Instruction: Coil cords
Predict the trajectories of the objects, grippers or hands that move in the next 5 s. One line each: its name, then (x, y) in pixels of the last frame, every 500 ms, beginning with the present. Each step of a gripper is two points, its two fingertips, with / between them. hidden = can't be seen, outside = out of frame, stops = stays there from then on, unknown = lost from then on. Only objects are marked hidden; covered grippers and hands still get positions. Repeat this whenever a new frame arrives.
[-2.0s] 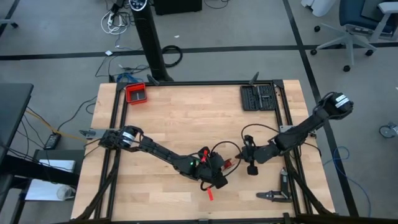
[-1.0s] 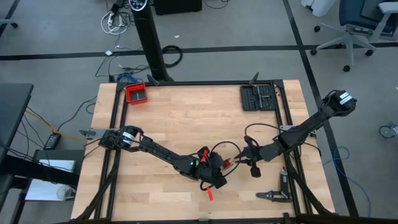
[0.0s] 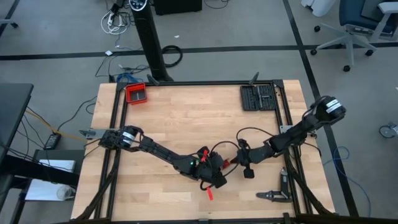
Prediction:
robot's left gripper: (221, 163)/(221, 163) (221, 163)/(221, 163) (222, 163)/(222, 163) (222, 163)/(222, 163) (222, 163)/(222, 163) (223, 163)/(223, 163) (223, 163)/(223, 163) (221, 159)/(222, 161) (222, 168)/(224, 172) (229, 179)/(231, 182) (231, 174)/(234, 177)

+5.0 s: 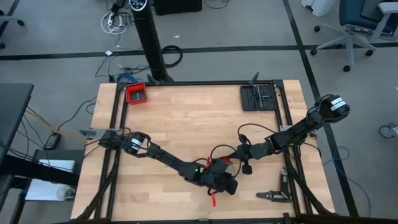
red spool of wire: (225, 160) (225, 160) (226, 161) (228, 163) (230, 165) (230, 166) (230, 166) (229, 166) (225, 166) stops
robot's left gripper: (231, 174)/(234, 177) (232, 176)/(235, 178) (234, 178)/(234, 178) (227, 176)/(227, 176) (219, 170)/(219, 170) (216, 168)/(216, 168) (229, 163)/(229, 163) (235, 163)/(235, 163) (234, 165)/(234, 165) (233, 169)/(233, 169) (230, 169)/(230, 169)
robot's right gripper: (229, 156)/(229, 156) (229, 156)/(229, 156) (229, 156)/(229, 156) (230, 159)/(230, 159) (234, 161)/(234, 161) (235, 161)/(235, 161) (234, 161)/(234, 161) (234, 163)/(234, 163) (231, 165)/(231, 165) stops

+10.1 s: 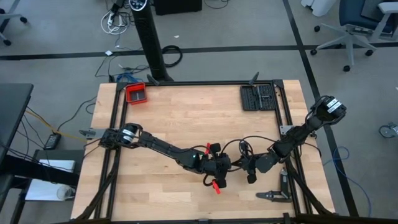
robot's left gripper: (227, 163)/(228, 166) (224, 170)/(224, 172) (221, 169)/(222, 171) (221, 172)/(221, 174) (227, 169)/(227, 171) (230, 176)/(230, 178) (229, 177)/(229, 179) (219, 166)/(220, 168) (218, 164)/(220, 170) (218, 165)/(219, 168) (219, 165)/(219, 165)

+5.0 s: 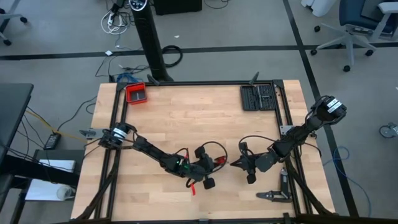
red spool of wire: (220, 161) (221, 163) (220, 164) (222, 164) (227, 161) (229, 158) stops
robot's left gripper: (219, 165)/(219, 165) (219, 167)/(219, 168) (219, 167)/(219, 170) (216, 168)/(217, 171) (215, 169)/(216, 173) (211, 166)/(212, 171) (208, 161)/(210, 166) (214, 173)/(214, 176) (193, 163)/(193, 164) (180, 163)/(180, 163) (172, 165)/(172, 166)
robot's right gripper: (231, 164)/(231, 164) (232, 162)/(232, 161) (233, 165)/(233, 165) (233, 165)/(233, 164) (233, 165)/(233, 164) (233, 163)/(233, 162) (233, 162)/(233, 161) (252, 179)/(252, 179) (255, 175)/(255, 174) stops

